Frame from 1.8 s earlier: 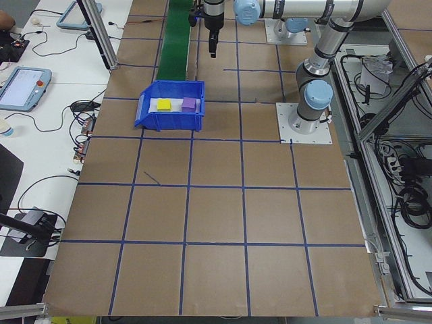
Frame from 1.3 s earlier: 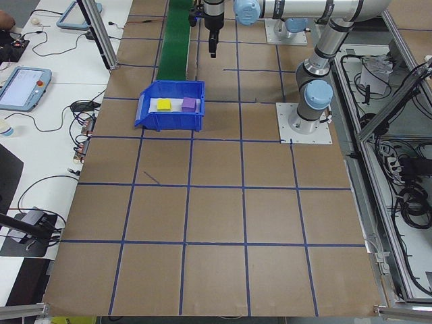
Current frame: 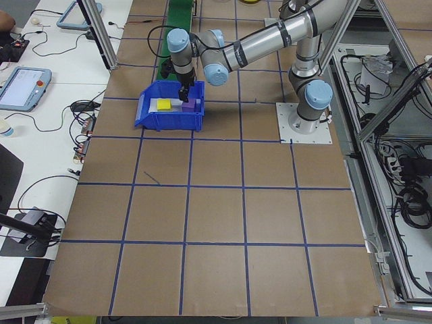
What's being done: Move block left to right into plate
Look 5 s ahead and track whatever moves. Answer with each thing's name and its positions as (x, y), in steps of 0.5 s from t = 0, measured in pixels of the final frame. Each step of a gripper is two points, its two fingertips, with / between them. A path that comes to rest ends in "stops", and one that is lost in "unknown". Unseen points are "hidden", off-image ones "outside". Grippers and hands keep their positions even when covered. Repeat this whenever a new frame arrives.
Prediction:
purple block: (189, 105) (189, 105) (189, 105) (188, 103) (184, 89) (180, 75) (178, 74) (175, 73) (174, 72) (174, 69) (175, 65)
black two-finger gripper: (186, 103)/(182, 99) (186, 105)/(183, 101) (186, 108)/(183, 104) (186, 108)/(183, 103) (182, 93)/(180, 88) (179, 79)/(176, 73) (177, 77)/(174, 72) (174, 76)/(172, 71) (172, 76)/(169, 71) (167, 87)/(165, 82) (163, 99)/(161, 93)

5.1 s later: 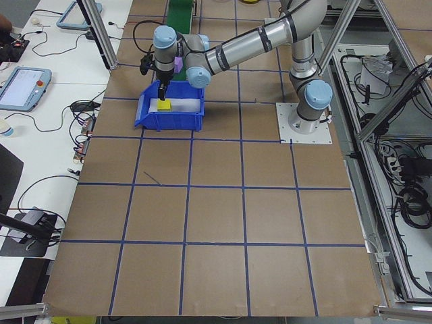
purple block: (175, 65) (175, 60) hidden hidden hidden hidden hidden hidden hidden hidden (180, 25)
yellow block: (164, 105) (164, 105) (162, 101) (158, 94) (160, 86) (165, 78) (170, 70) (169, 69) (169, 67) (170, 63) (171, 59)
black two-finger gripper: (162, 101)/(161, 95) (165, 108)/(164, 102) (165, 107)/(164, 101) (161, 101)/(161, 94) (162, 93)/(162, 86) (167, 84)/(167, 78) (172, 76)/(172, 70) (171, 71)/(171, 65) (172, 67)/(172, 61) (183, 62)/(183, 57) (200, 56)/(200, 52)

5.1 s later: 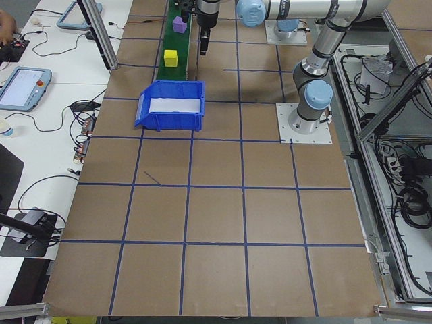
purple block: (180, 25) (180, 21) (180, 18) (180, 14) (181, 11) hidden hidden hidden hidden hidden hidden
yellow block: (171, 58) (171, 54) (172, 50) (172, 46) (173, 43) (173, 39) (174, 36) (175, 32) (175, 29) (176, 26) (176, 23)

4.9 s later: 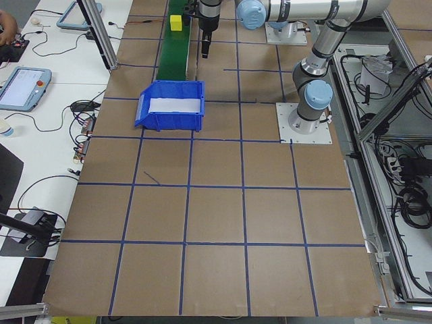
yellow block: (176, 23) (177, 19) (177, 16) (177, 13) hidden hidden hidden hidden hidden hidden hidden

